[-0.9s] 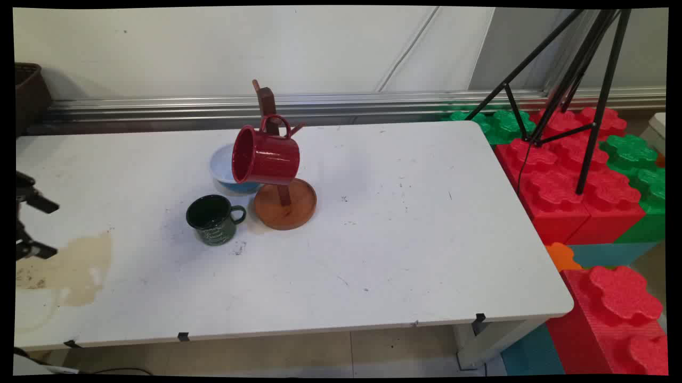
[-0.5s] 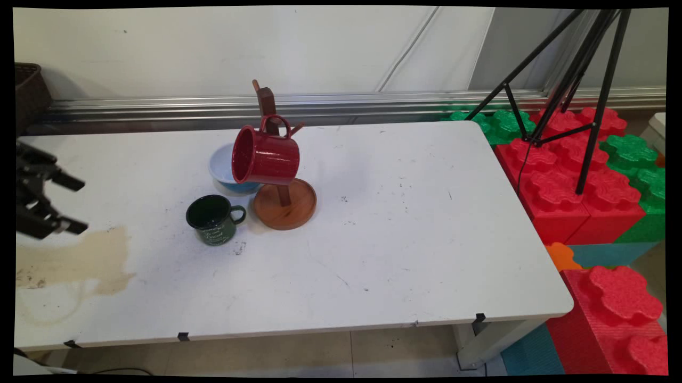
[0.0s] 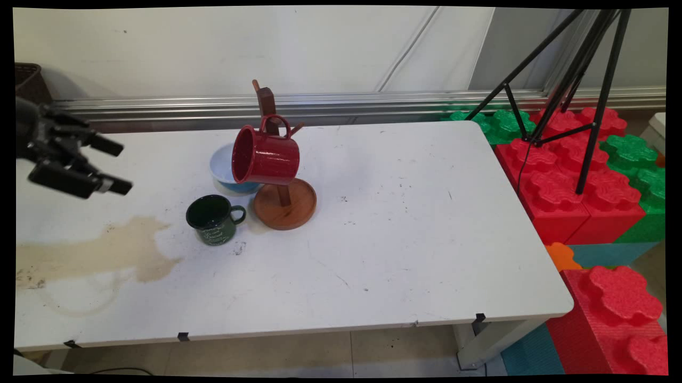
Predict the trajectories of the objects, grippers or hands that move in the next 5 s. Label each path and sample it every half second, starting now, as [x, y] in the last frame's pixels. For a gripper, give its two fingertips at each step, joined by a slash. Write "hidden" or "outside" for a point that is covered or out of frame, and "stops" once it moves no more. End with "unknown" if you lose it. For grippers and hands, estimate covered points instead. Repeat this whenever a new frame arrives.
red mug: [266, 153] [266, 153] [266, 153] [266, 153] [266, 153] [266, 153] [265, 153] [264, 150] [272, 149] [284, 151] [283, 170]
robot gripper: [131, 188]/[123, 150] [187, 165]/[171, 135] [220, 168]/[202, 140] [250, 172]/[232, 146] [276, 175]/[258, 152] [282, 175]/[268, 158] [278, 171]/[272, 164] [276, 169]/[270, 163] [283, 169]/[277, 163] [295, 174]/[289, 167] [293, 198]/[287, 190]

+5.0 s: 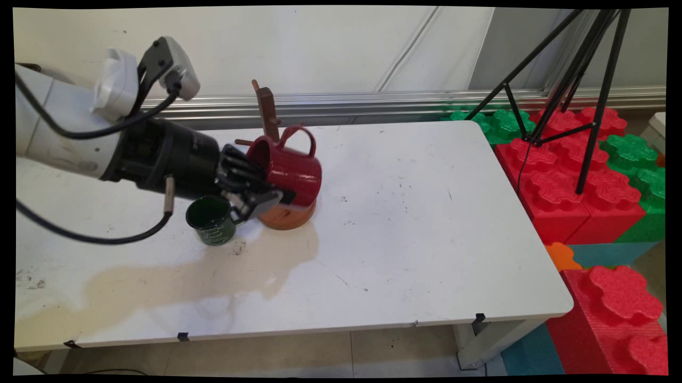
red mug: [283, 170] [222, 195] [166, 185] [143, 165] [122, 149] [122, 159] [132, 171] [145, 179] [158, 185] [164, 189] [168, 191]
robot gripper: [293, 198]/[287, 190] [227, 223]/[224, 214] [169, 210]/[167, 203] [147, 189]/[145, 182] [128, 171]/[127, 165] [129, 180]/[129, 173] [138, 190]/[138, 183] [151, 196]/[151, 190] [162, 202]/[162, 196] [168, 208]/[169, 197] [170, 214]/[173, 197]

